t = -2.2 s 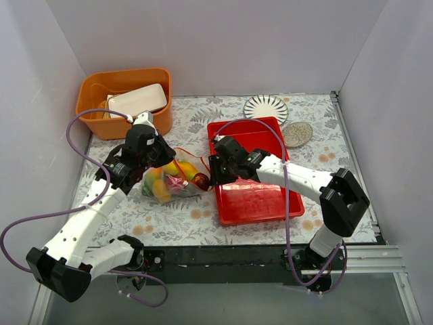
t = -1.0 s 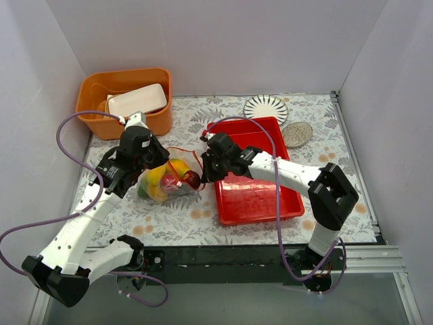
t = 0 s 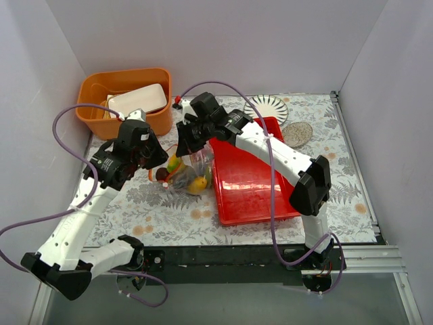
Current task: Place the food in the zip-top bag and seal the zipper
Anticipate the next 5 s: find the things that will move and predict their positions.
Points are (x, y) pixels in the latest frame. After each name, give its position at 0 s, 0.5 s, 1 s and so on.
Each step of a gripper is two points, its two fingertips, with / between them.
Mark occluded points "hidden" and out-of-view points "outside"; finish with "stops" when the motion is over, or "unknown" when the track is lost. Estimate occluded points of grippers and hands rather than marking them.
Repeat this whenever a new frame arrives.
clear zip-top bag of toy food: (183, 171) (186, 166) (187, 161) (187, 160) (187, 159) (174, 157) (150, 155) (174, 171) (183, 170) (189, 171) (191, 173)
robot's left gripper: (164, 155)/(167, 154) (147, 171)/(162, 163) (152, 176)/(166, 165) (146, 165)/(159, 153) (154, 160)/(162, 154) (161, 159)/(163, 159) (148, 135)/(149, 134) (177, 165)/(178, 164) (200, 167)/(201, 166) (205, 167)/(218, 165) (191, 165)/(208, 161)
robot's right gripper: (177, 154)/(177, 154) (187, 146)/(187, 146) (199, 136)/(199, 136) (201, 137)/(201, 137) (202, 135)/(202, 135) (198, 138)/(198, 138) (177, 151)/(177, 151) (196, 174)/(196, 174) (201, 161)/(201, 161) (214, 161)/(214, 161) (211, 164)/(225, 164)

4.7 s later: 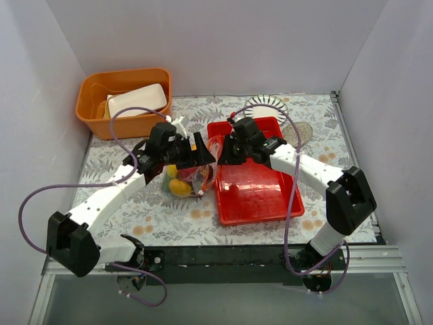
robot's left gripper: (199, 163)/(215, 159) (190, 169)/(207, 164) (189, 169)/(205, 163) (188, 169)/(204, 163) (187, 170)/(203, 165) (186, 171)/(202, 166) (185, 190)/(200, 183) (192, 199)/(203, 190) (197, 200)/(203, 190) (202, 197)/(206, 189) (205, 193)/(206, 192)
robot's right gripper: (218, 162)/(221, 162) (207, 167)/(223, 167) (209, 167)/(224, 168) (206, 161)/(222, 165) (209, 161)/(226, 166) (206, 160)/(218, 163) (214, 162)/(214, 162) (216, 161)/(216, 161) stops

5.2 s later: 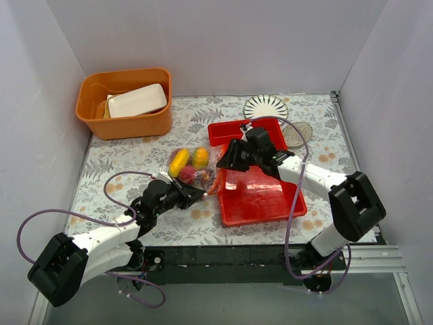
robot's left gripper: (205, 192)/(206, 191) (204, 190)/(206, 186) (207, 191)/(209, 187) (207, 191)/(210, 186) (207, 190)/(210, 185) (203, 197)/(208, 188) (200, 206)/(206, 197) (205, 202)/(210, 194) (208, 199)/(212, 193) (212, 195)/(212, 193) (212, 195)/(212, 194)
robot's right gripper: (217, 164)/(225, 166) (220, 170)/(233, 173) (211, 191)/(220, 194) (209, 193)/(213, 194) (209, 192)/(209, 193) (215, 199)/(215, 199) stops

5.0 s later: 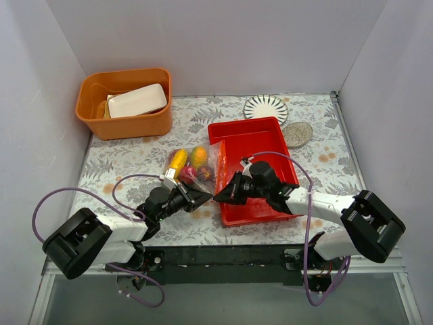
robot's left gripper: (212, 195)/(212, 194) (212, 196)/(212, 195) (211, 196)/(212, 195) (210, 198)/(211, 197) (211, 199)/(212, 198) (210, 199)/(210, 199) (209, 201)/(209, 200) (208, 204)/(208, 203) (207, 204)/(208, 203) (206, 205)/(206, 204) (204, 208)/(204, 207)
robot's right gripper: (215, 198)/(215, 198) (215, 196)/(215, 196) (216, 195)/(216, 195) (217, 192)/(217, 192) (216, 192)/(216, 192) (217, 191)/(217, 191) (218, 188)/(218, 188) (219, 181)/(219, 181) (219, 175)/(219, 175) (222, 170)/(222, 170) (222, 165)/(222, 165)

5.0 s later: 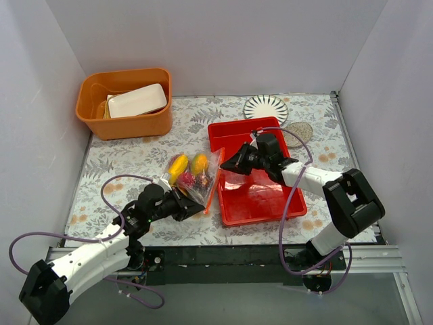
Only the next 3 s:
robot's left gripper: (204, 208)/(204, 207) (203, 210)/(204, 210) (203, 212)/(203, 211) (202, 210)/(203, 210) (199, 212)/(203, 209) (191, 187)/(210, 180) (179, 131)/(196, 123)
robot's right gripper: (222, 166)/(222, 166) (226, 161)/(226, 161) (228, 154)/(228, 154) (229, 151)/(229, 151) (233, 140)/(242, 142) (256, 142)/(270, 142) (297, 140)/(313, 144)

